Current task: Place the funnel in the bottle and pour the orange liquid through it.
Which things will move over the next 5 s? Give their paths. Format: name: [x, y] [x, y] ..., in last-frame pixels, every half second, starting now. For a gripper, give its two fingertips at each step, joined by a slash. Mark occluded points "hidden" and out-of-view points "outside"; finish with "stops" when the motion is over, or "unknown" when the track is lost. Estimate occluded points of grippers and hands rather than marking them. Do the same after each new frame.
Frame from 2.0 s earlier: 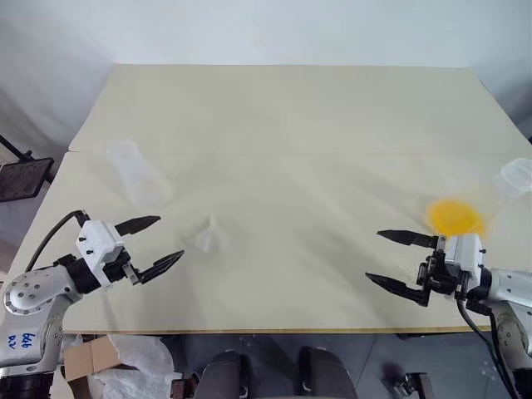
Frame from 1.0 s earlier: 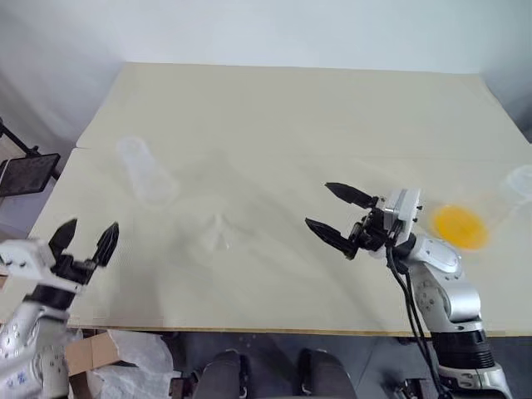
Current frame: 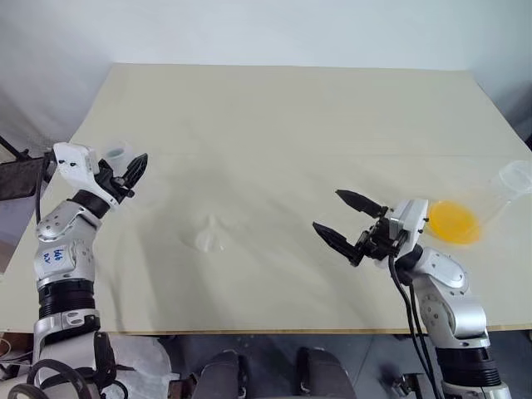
translucent conical flask: [136, 175] [270, 156] [293, 186] [298, 192] [298, 192] [298, 192] [298, 192] [298, 192] [298, 192] [298, 192] [302, 188]
small clear funnel: [209, 235] [215, 234] [218, 234] [221, 234] [226, 233] [235, 231] [224, 233] [224, 231] [232, 190] [267, 153] [284, 160]
left gripper: [110, 159]/[147, 153] [260, 131]/[290, 144] [298, 159]/[322, 185] [271, 152]/[286, 185] [190, 174]/[209, 203] [119, 245]/[146, 269] [185, 226]/[206, 248] [205, 227]/[212, 233] [219, 188]/[223, 192] [269, 152]/[270, 155] [289, 162]/[291, 165]
right gripper: [336, 191]/[313, 223] [391, 206]/[360, 235] [415, 214]/[376, 241] [400, 205]/[364, 236] [357, 203]/[333, 240] [317, 219]/[310, 265] [338, 231]/[328, 272] [345, 227]/[330, 266] [365, 225]/[342, 259] [415, 199]/[374, 228] [416, 202]/[372, 226]

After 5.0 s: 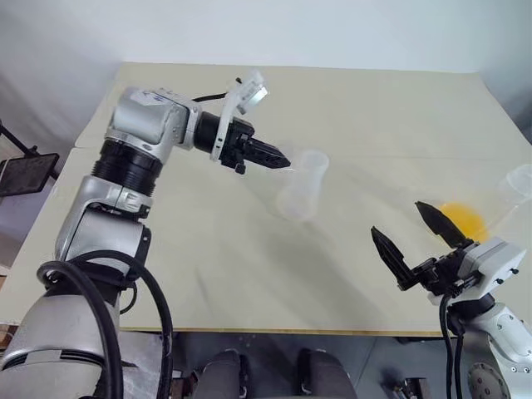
small clear funnel: [284, 160] [278, 153] [281, 154] [278, 148] [280, 154] [296, 157] [303, 164] [308, 163] [310, 162] [304, 162] [303, 162]
left gripper: [289, 162]/[291, 165] [284, 155]/[286, 157] [285, 151]/[287, 154] [284, 146]/[285, 149] [285, 151]/[286, 154] [298, 157]/[300, 161] [282, 153]/[290, 174] [245, 172]/[255, 202] [225, 188]/[237, 222] [229, 188]/[242, 223] [233, 188]/[247, 223]
right gripper: [416, 202]/[372, 226] [413, 208]/[369, 231] [412, 202]/[368, 227] [409, 202]/[364, 228] [404, 200]/[361, 227] [403, 200]/[359, 226] [439, 203]/[390, 224] [496, 210]/[440, 224] [530, 230]/[492, 234] [530, 218]/[490, 218] [530, 191]/[481, 187]

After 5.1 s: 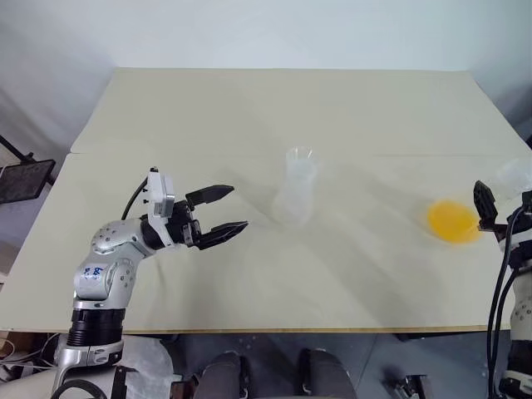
large clear plastic bottle: [484, 202] [484, 199] [447, 177] [387, 141] [385, 119] [383, 101] [382, 98] [382, 98] [384, 96] stops
left gripper: [234, 188]/[249, 223] [233, 189]/[248, 223] [233, 184]/[249, 219] [236, 180]/[252, 213] [243, 180]/[260, 213] [249, 179]/[267, 212] stops
right gripper: [530, 185]/[479, 180] [530, 173]/[482, 166] [479, 144]/[435, 148] [390, 108]/[355, 124] [363, 108]/[342, 109] [339, 108]/[330, 98] [334, 112]/[324, 102] stops

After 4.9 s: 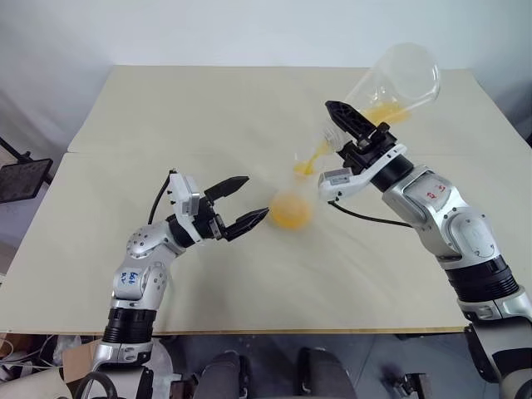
large clear plastic bottle: [386, 94] [388, 94] [386, 90] [385, 83] [393, 85] [446, 101] [499, 116] [497, 191] [485, 195] [489, 197] [491, 199]
left gripper: [249, 178]/[269, 209] [251, 177]/[271, 209] [253, 179]/[273, 210] [253, 179]/[274, 210] [253, 178]/[274, 209] [253, 176]/[274, 208] [254, 174]/[274, 206] [262, 168]/[280, 201] [263, 170]/[281, 202] [247, 173]/[265, 204] [234, 183]/[251, 214]
right gripper: [336, 112]/[326, 102] [338, 114]/[328, 104] [336, 112]/[326, 102] [333, 107]/[323, 97] [348, 106]/[335, 98] [432, 98]/[408, 95] [515, 90]/[482, 93] [530, 153]/[509, 156] [529, 163]/[479, 164] [530, 139]/[500, 136] [530, 116]/[490, 120]

